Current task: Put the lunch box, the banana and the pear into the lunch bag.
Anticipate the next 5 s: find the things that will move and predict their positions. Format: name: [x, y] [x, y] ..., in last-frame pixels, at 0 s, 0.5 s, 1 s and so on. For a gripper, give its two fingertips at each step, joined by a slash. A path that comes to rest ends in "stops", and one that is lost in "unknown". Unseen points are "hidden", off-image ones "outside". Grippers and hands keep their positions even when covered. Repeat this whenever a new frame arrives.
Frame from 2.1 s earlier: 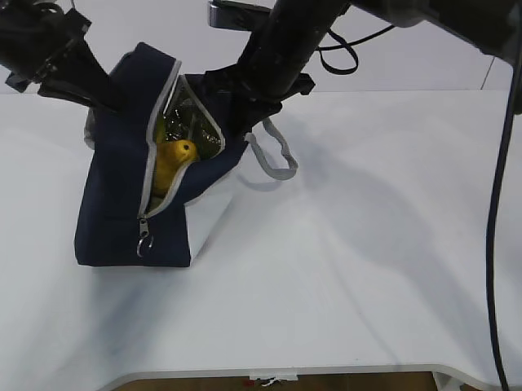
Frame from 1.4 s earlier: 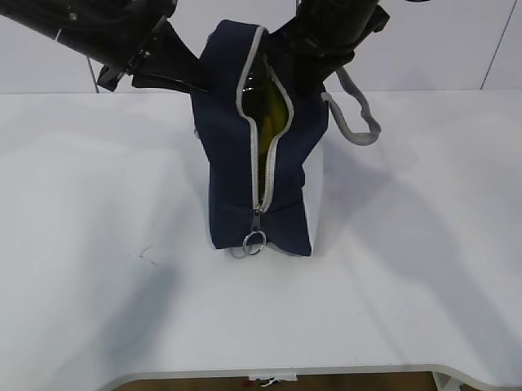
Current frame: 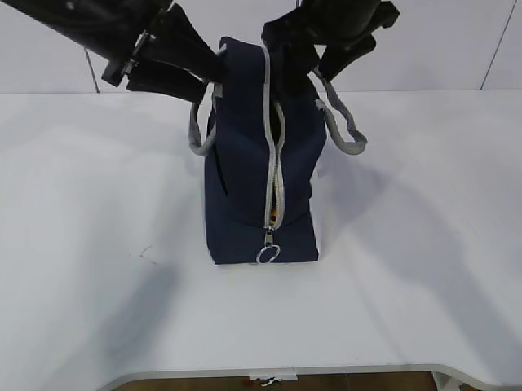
robot's left gripper: [208, 91]/[226, 73] [155, 103]/[176, 94] [86, 110]/[108, 108] [57, 108]/[79, 107] [57, 108]/[78, 108] [53, 108]/[74, 109] stops
robot's right gripper: [290, 80]/[323, 72] [299, 42]/[338, 39] [356, 128]/[397, 123] [364, 176]/[402, 168] [353, 147]/[391, 142] [303, 197]/[337, 174] [303, 239]/[337, 220] [295, 271]/[327, 253] [259, 286]/[287, 260] [268, 266]/[299, 248] [248, 278]/[278, 262]

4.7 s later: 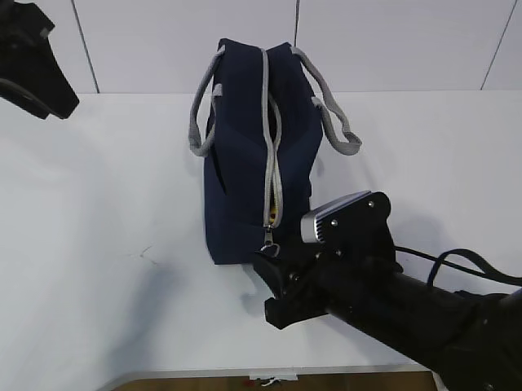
robot's left gripper: [53, 108]/[72, 109] [53, 108]/[72, 109] [54, 108]/[72, 109] [54, 108]/[72, 109] [54, 108]/[72, 109] [54, 108]/[72, 109] [54, 108]/[72, 109] [53, 108]/[71, 109] [53, 109]/[71, 109] [53, 109]/[71, 109] [62, 121]/[80, 122]
robot's right gripper: [259, 261]/[289, 245] [241, 292]/[271, 274] [265, 271]/[296, 262] [241, 271]/[270, 256] [239, 273]/[269, 257] [248, 266]/[279, 253] [254, 266]/[275, 257] [261, 263]/[269, 260] [265, 263]/[266, 262] [280, 257]/[281, 257] [283, 216]/[284, 216]

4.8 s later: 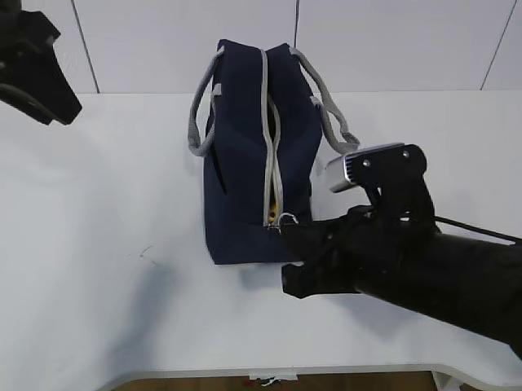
navy lunch bag: [262, 154] [261, 146] [253, 140] [246, 141] stops
robot's left gripper: [57, 114]/[75, 115] [71, 135]/[88, 136] [84, 156]/[101, 157] [122, 164]/[137, 168] [123, 194]/[140, 200] [110, 201]/[125, 206] [111, 220]/[127, 230] [137, 194]/[154, 203] [183, 190]/[202, 205] [178, 146]/[218, 171] [208, 138]/[236, 155]
robot's right gripper: [287, 237]/[288, 237] [268, 178]/[269, 177] [247, 93]/[248, 92] [235, 75]/[236, 75] [243, 71]/[244, 71] stops

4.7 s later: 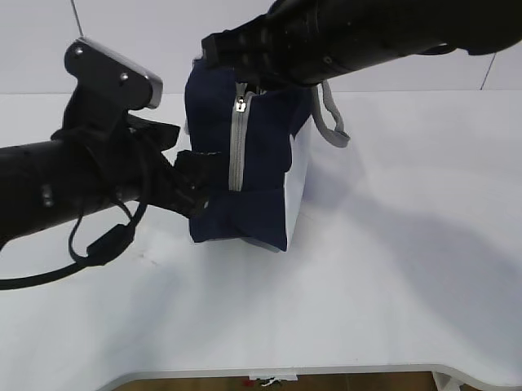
navy lunch bag: [248, 141] [249, 141] [249, 140] [248, 141] [247, 143] [247, 147] [246, 152] [245, 157] [244, 161] [243, 165] [243, 174]
robot's left gripper: [193, 136]/[233, 161] [217, 142]/[226, 147] [221, 145]/[222, 145] [220, 143]/[220, 143] [213, 135]/[213, 135] [216, 152]/[216, 152] [211, 173]/[211, 173] [207, 179]/[207, 179] [206, 179]/[206, 179] [200, 175]/[225, 189] [163, 58]/[206, 59]
robot's right gripper: [243, 70]/[244, 70] [244, 71]/[245, 71] [245, 68]/[247, 68] [267, 55]/[268, 55] [263, 44]/[264, 44] [280, 38]/[282, 38] [292, 6]/[293, 6] [277, 20]/[278, 20] [276, 40]/[277, 40] [273, 56]/[274, 56] [273, 63]/[274, 63]

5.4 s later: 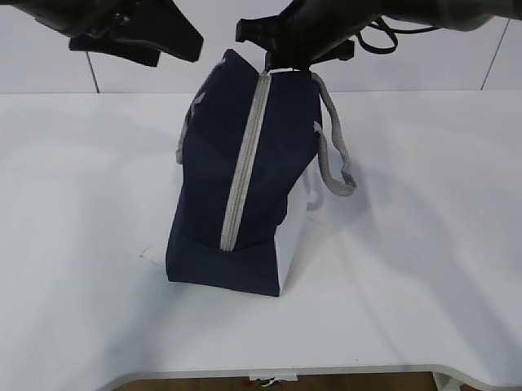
navy lunch bag: [243, 174] [243, 174] [230, 173] [223, 174] [221, 175] [220, 177] [216, 178] [205, 179] [196, 179] stops
robot's left gripper: [171, 55]/[207, 51] [212, 79]/[244, 74] [226, 97]/[227, 97] [208, 89]/[208, 89] [205, 80]/[205, 80] [210, 88]/[210, 88] [207, 86]/[221, 95] [159, 79]/[186, 91] [106, 49]/[140, 59] outside/[17, 89] outside
robot's right gripper: [273, 63]/[274, 63] [273, 63]/[274, 63] [273, 63]/[274, 64] [282, 66]/[283, 66] [294, 103]/[295, 103] [297, 106]/[304, 107] [295, 82]/[318, 84] [303, 29]/[329, 29] [321, 3]/[349, 5] [420, 89]/[454, 86] outside

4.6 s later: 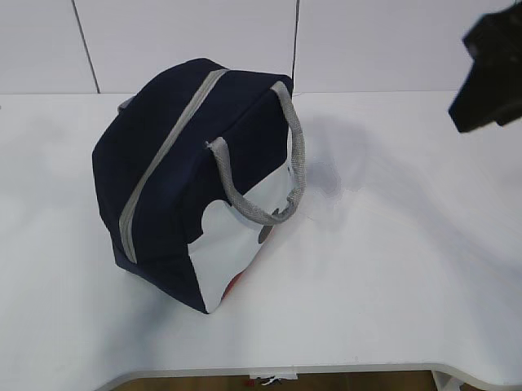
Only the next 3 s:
robot's right gripper: [459, 123]/[493, 117] outside outside stops

